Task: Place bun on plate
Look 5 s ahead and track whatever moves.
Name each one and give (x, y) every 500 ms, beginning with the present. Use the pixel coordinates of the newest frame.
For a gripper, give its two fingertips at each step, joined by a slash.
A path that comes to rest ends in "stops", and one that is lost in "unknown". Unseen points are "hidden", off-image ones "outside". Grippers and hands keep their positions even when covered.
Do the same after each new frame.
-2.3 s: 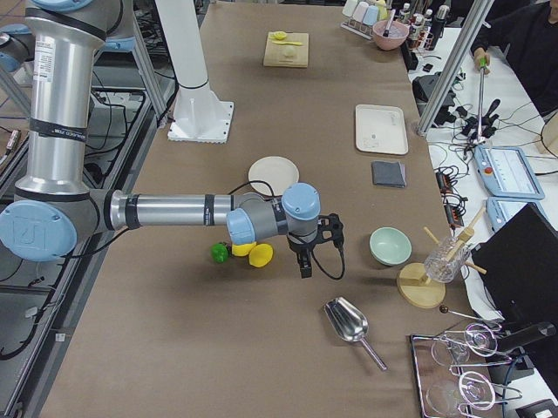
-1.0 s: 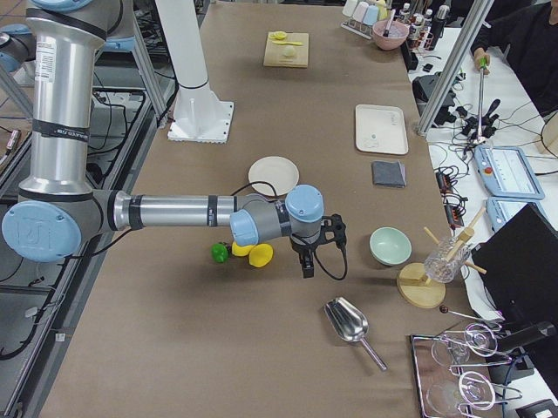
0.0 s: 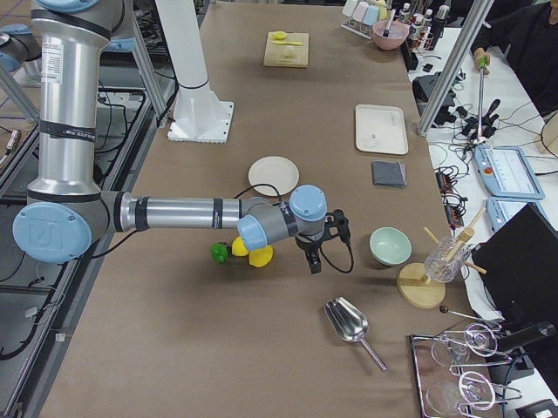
round cream plate: (274, 176) (274, 176) (274, 176) (275, 173) (280, 161) (285, 149) (289, 139) (293, 129) (295, 125) stops
robot's left gripper: outside/(303, 6) (306, 5)/(303, 12) (303, 9)/(300, 15) (302, 11)/(299, 17) (302, 12)/(300, 18) (301, 19)/(301, 25) (294, 38)/(296, 44) (290, 47)/(292, 53) (287, 51)/(288, 57) (283, 54)/(284, 59) (284, 56)/(284, 57)
robot's right gripper: (306, 241)/(313, 268) (300, 214)/(304, 238) (294, 189)/(295, 209) (285, 185)/(286, 199) (283, 190)/(283, 192) (287, 174)/(287, 175) (292, 146)/(291, 147) (294, 139)/(294, 140) (295, 137)/(295, 138) (296, 136)/(296, 137) (300, 123)/(298, 135)

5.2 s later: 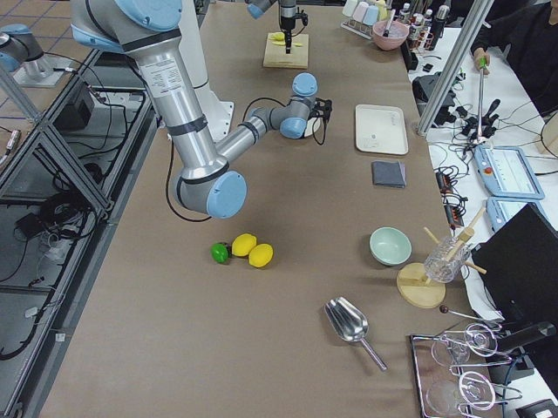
small pale bun: (289, 52) (298, 66) (297, 94) (295, 112) (293, 118) stops
robot's left gripper: (285, 55)/(285, 57) (294, 68)/(295, 69) (291, 99)/(292, 100) (289, 119)/(289, 121) (288, 124)/(288, 127) (288, 119)/(289, 126) (298, 85)/(298, 96) (313, 35)/(309, 45) outside/(309, 5) outside outside
robot's right gripper: (305, 117)/(302, 136) (316, 132)/(314, 153) (316, 165)/(316, 186) (312, 185)/(314, 207) (311, 187)/(313, 209) (311, 187)/(313, 210) (318, 192)/(321, 216) (322, 211)/(327, 237) (319, 228)/(327, 255) (316, 253)/(324, 282) (318, 261)/(327, 291)

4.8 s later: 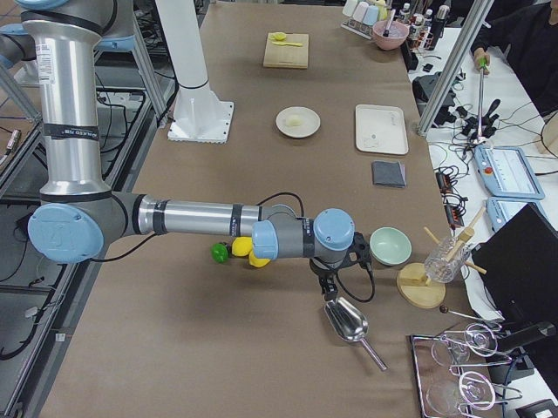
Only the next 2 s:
robot's right gripper: (316, 262)/(325, 292) (321, 258)/(329, 288) (323, 255)/(332, 284) (328, 250)/(338, 279) (329, 249)/(339, 278)

